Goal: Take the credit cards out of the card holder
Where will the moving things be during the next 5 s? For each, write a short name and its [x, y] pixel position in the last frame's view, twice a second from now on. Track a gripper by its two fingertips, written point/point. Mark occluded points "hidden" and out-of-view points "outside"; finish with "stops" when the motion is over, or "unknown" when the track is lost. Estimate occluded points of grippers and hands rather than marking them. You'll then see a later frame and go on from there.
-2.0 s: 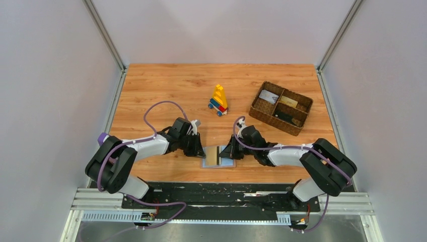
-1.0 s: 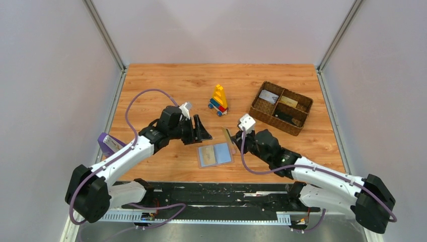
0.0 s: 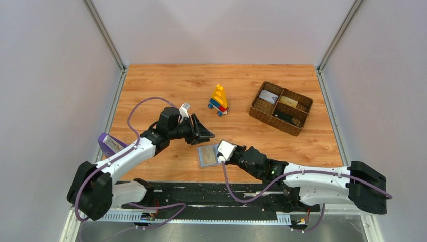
gold credit card: hidden [219, 141] [218, 145] [218, 151] [218, 157] [219, 155] [218, 141] [220, 129] [220, 125] [220, 127] [220, 136]
robot's left gripper: [210, 139]/[214, 135] [212, 137]/[212, 137] [210, 140]/[210, 140] [212, 148]/[212, 148] [213, 151]/[213, 151] [213, 149]/[215, 149] [208, 138]/[214, 138] [213, 132]/[216, 131] [218, 131]/[218, 131] [218, 134]/[218, 134] [216, 142]/[216, 142]
robot's right gripper: [222, 145]/[222, 145] [220, 147]/[222, 144] [226, 132]/[230, 128] [221, 144]/[223, 138] [218, 154]/[218, 150] [217, 153]/[217, 153] [218, 138]/[218, 138] [221, 127]/[221, 127] [221, 123]/[221, 123] [226, 126]/[229, 126] [235, 123]/[237, 121]

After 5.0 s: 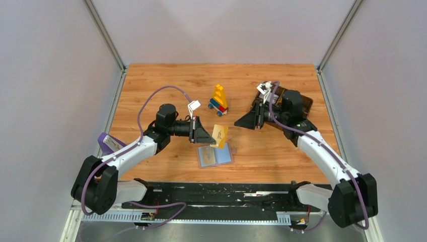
gold credit card: [220, 136] [221, 144] [220, 144] [225, 136] [260, 109] [294, 92] [298, 93] [295, 95] [291, 97] [289, 99] [288, 100]
robot's left gripper: [216, 142]/[216, 142] [216, 149]/[216, 149] [216, 150]/[216, 150] [212, 148]/[218, 149] [205, 138]/[215, 143] [192, 137]/[206, 144] stops
robot's right gripper: [234, 123]/[236, 122] [226, 133]/[226, 132] [224, 137]/[224, 137] [227, 131]/[227, 131] [263, 102]/[263, 102] [305, 89]/[305, 89] [304, 91]/[304, 91] [300, 93]/[300, 93] [297, 95]/[297, 95] stops

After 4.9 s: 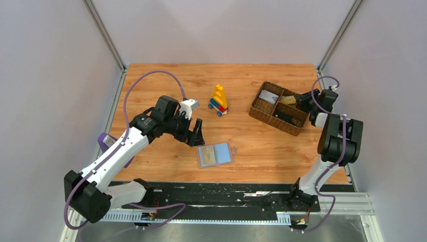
robot's left gripper: [191, 137]/[205, 144] [187, 135]/[202, 142] [175, 132]/[193, 136] [183, 141]/[197, 143] [181, 145]/[195, 144] [163, 137]/[180, 134] [159, 138]/[176, 134] [160, 138]/[176, 134] [166, 139]/[181, 136] [179, 143]/[190, 142] [193, 145]/[195, 145]
robot's right gripper: [296, 95]/[297, 98] [297, 94]/[299, 97] [293, 96]/[296, 99] [259, 103]/[263, 105] [219, 148]/[225, 148] [200, 152]/[210, 150] [202, 156]/[214, 154] [203, 157]/[214, 154] [204, 156]/[214, 154] [204, 156]/[214, 155] [207, 156]/[216, 156]

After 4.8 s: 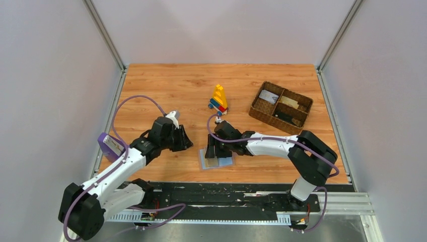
gold card with black stripe: [211, 158] [210, 159] [209, 160] [209, 160] [209, 160] [209, 160] [214, 160] [220, 159] stops
robot's left gripper: [189, 145]/[193, 144] [200, 148]/[200, 148] [206, 152]/[206, 152] [210, 151]/[210, 151] [211, 151]/[212, 151] stops
robot's right gripper: [207, 156]/[216, 156] [206, 157]/[214, 157] [205, 157]/[213, 157] [208, 154]/[217, 155] [214, 148]/[221, 148] [215, 149]/[221, 149] [215, 148]/[221, 147] [217, 152]/[220, 152] [219, 155]/[223, 155] stops

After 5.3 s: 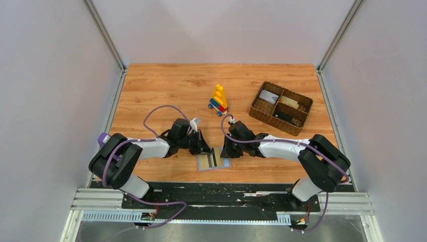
gold card with black stripe: [218, 157] [214, 156] [210, 150] [210, 145] [210, 144] [211, 142] [214, 138] [217, 134] [232, 129] [266, 106] [289, 97]
robot's left gripper: [213, 153]/[213, 153] [210, 153]/[210, 153] [205, 145]/[205, 145] [204, 140]/[204, 140] [205, 140]/[205, 140] [207, 138]/[207, 138] [200, 138]/[206, 135] [198, 135]/[206, 135] [205, 137]/[212, 137] [203, 139]/[211, 140] [196, 133]/[206, 138]
robot's right gripper: [221, 156]/[223, 156] [222, 155]/[224, 155] [220, 146]/[222, 145] [214, 155]/[217, 149] [212, 156]/[215, 147] [214, 149]/[217, 144] [213, 142]/[213, 142] [221, 138]/[221, 138] [233, 132]/[233, 132] [269, 106]/[269, 106] [293, 96]/[293, 96]

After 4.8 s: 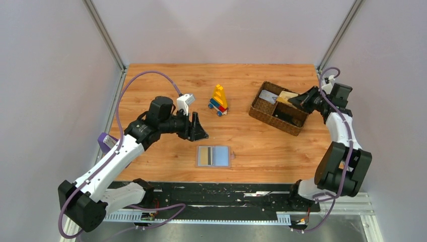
robot's left gripper: [199, 133]/[208, 137] [193, 135]/[203, 141] [191, 134]/[201, 140] [191, 134]/[201, 140] [190, 133]/[201, 140] [190, 133]/[201, 139] [190, 133]/[200, 139] [190, 133]/[200, 139] [189, 133]/[200, 139] [188, 133]/[199, 138] [191, 147]/[202, 148]
robot's right gripper: [289, 100]/[289, 100] [295, 95]/[295, 95] [294, 97]/[294, 97] [293, 98]/[293, 98] [292, 99]/[292, 99] [292, 98]/[293, 100] [294, 100]/[295, 101] [296, 100]/[297, 101] [296, 99]/[297, 101] [296, 93]/[299, 95] [261, 110]/[264, 112]

